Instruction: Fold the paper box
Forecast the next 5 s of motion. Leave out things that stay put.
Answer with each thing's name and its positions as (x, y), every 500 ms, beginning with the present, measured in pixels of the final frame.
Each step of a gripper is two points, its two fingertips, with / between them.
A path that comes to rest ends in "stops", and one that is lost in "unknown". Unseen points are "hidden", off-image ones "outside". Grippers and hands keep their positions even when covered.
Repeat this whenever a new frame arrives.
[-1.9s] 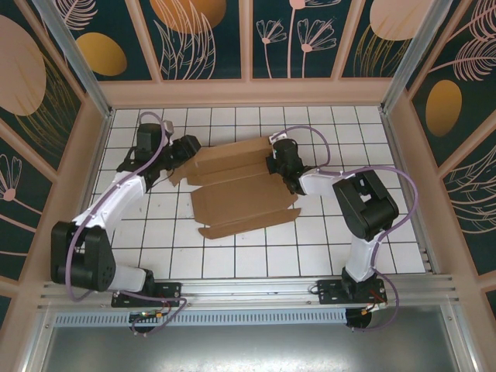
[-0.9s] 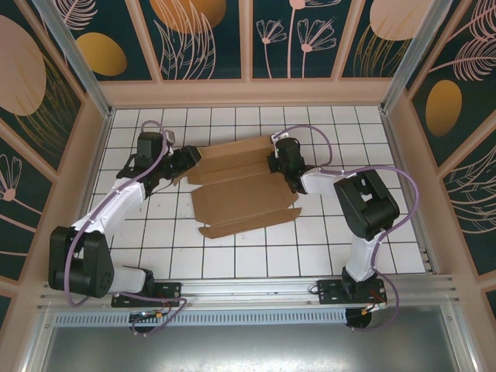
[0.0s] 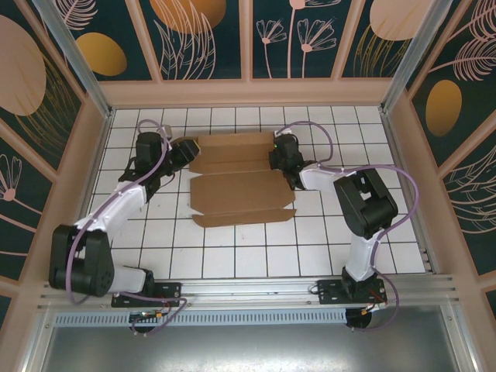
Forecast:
robot's left gripper: (190, 151)/(197, 146) (201, 174)/(201, 174) (190, 163)/(190, 163) (186, 168)/(186, 168) (185, 167)/(185, 167) (193, 162)/(194, 161) (206, 166)/(207, 165) (173, 154)/(175, 153) (157, 168)/(162, 165) (179, 161)/(185, 158) (181, 158)/(188, 156)

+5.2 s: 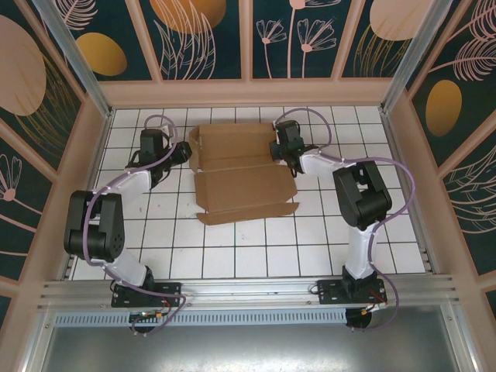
brown cardboard box: (242, 173) (241, 170) (242, 169) (243, 169) (242, 169) (241, 167) (234, 170) (230, 175) (229, 177) (231, 180) (236, 183)
robot's left gripper: (181, 150)/(188, 148) (183, 148)/(190, 146) (184, 146)/(191, 143) (177, 143)/(187, 140) (183, 151)/(193, 149) (187, 146)/(197, 145) (186, 142)/(200, 143) (188, 143)/(192, 143) (186, 147)/(186, 147) (181, 153)/(194, 152) (182, 154)/(196, 152)
robot's right gripper: (279, 146)/(280, 145) (282, 146)/(283, 146) (281, 145)/(282, 145) (282, 145)/(283, 144) (279, 144)/(280, 144) (278, 144)/(280, 144) (273, 149)/(274, 149) (271, 153)/(273, 153) (270, 155)/(271, 155) (277, 156)/(278, 156) (275, 156)/(291, 153)

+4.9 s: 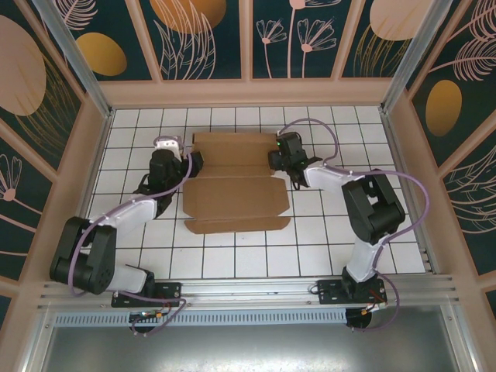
brown cardboard box: (236, 182) (236, 185) (236, 185) (236, 186) (235, 186) (234, 186) (236, 179) (241, 166) (246, 154) (238, 161) (234, 162)
robot's left gripper: (183, 155)/(197, 153) (181, 155)/(194, 153) (182, 132)/(194, 128) (190, 148)/(195, 145) (188, 150)/(194, 147) (174, 135)/(187, 129) (160, 143)/(174, 136) (159, 145)/(173, 139) (158, 142)/(172, 135) (156, 140)/(169, 133) (158, 155)/(171, 147)
robot's right gripper: (275, 156)/(289, 154) (274, 155)/(291, 151) (278, 130)/(293, 129) (272, 143)/(282, 143) (271, 146)/(282, 146) (262, 132)/(281, 125) (235, 153)/(252, 136) (238, 148)/(248, 136) (272, 140)/(281, 138) (253, 185)/(269, 186) (231, 155)/(246, 149)

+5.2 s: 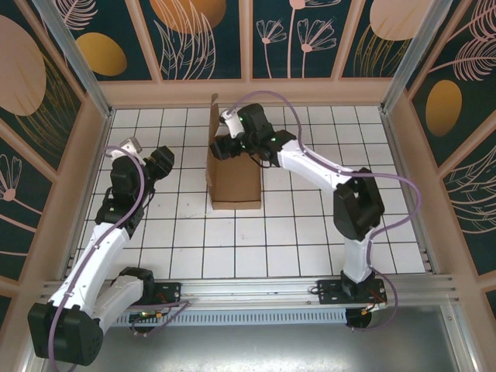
brown cardboard box: (233, 161) (233, 161) (235, 166) (236, 172) (238, 177) (235, 171) (233, 164) (233, 160) (233, 158) (235, 154) (238, 151)
robot's left gripper: (154, 157)/(166, 149) (160, 176)/(171, 166) (165, 177)/(175, 168) (166, 176)/(177, 167) (168, 175)/(179, 166) (169, 175)/(180, 166) (169, 174)/(180, 165) (164, 165)/(176, 157) (159, 157)/(174, 152) (166, 155)/(181, 154) (184, 145)/(184, 145)
robot's right gripper: (214, 148)/(228, 139) (218, 150)/(236, 136) (229, 146)/(244, 132) (244, 143)/(251, 138) (263, 163)/(276, 157) (259, 154)/(272, 149) (265, 158)/(269, 156) (270, 166)/(281, 162) (255, 146)/(264, 144) (246, 132)/(254, 130) (256, 132)/(262, 129)

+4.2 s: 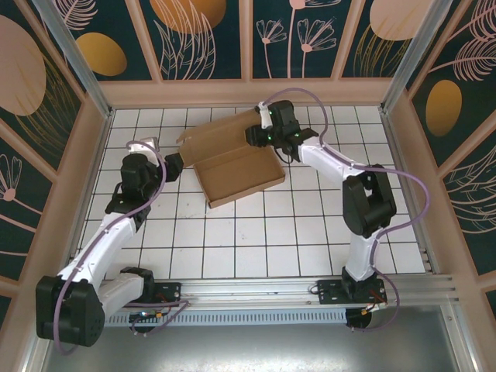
brown cardboard box: (233, 157) (236, 153) (239, 149) (242, 146) (242, 146) (242, 146) (241, 147) (237, 148) (238, 149) (237, 154) (235, 161)
robot's left gripper: (161, 156)/(176, 154) (171, 152)/(183, 152) (187, 143)/(187, 143) (192, 142)/(192, 142) (192, 142)/(192, 142) (192, 142)/(192, 142) (192, 140)/(192, 140) (194, 138)/(194, 138) (199, 137)/(199, 137) (197, 141)/(197, 141) (196, 154)/(196, 154)
robot's right gripper: (248, 134)/(257, 132) (248, 131)/(255, 129) (277, 127)/(284, 123) (289, 123)/(299, 113) (281, 115)/(289, 104) (280, 115)/(282, 112) (281, 122)/(281, 122) (278, 127)/(278, 127) (276, 131)/(278, 131) (272, 137)/(274, 137) (273, 148)/(275, 148)

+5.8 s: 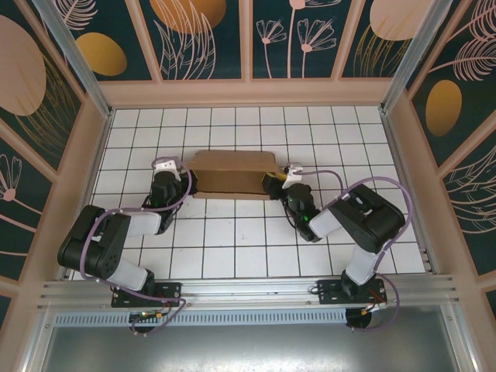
robot's left gripper: (192, 173)/(192, 173) (191, 172)/(191, 172) (196, 172)/(196, 172) (202, 176)/(204, 176) (194, 185)/(203, 182) (200, 186)/(204, 186) (184, 142)/(197, 139) (195, 161)/(205, 157) (200, 168)/(205, 166) stops
robot's right gripper: (267, 173)/(279, 172) (273, 177)/(286, 175) (285, 148)/(286, 148) (274, 152)/(277, 153) (270, 160)/(276, 160) (271, 155)/(280, 156) (273, 158)/(289, 160) (273, 165)/(291, 169) (274, 167)/(285, 169) (272, 155)/(288, 151) (242, 187)/(250, 165)

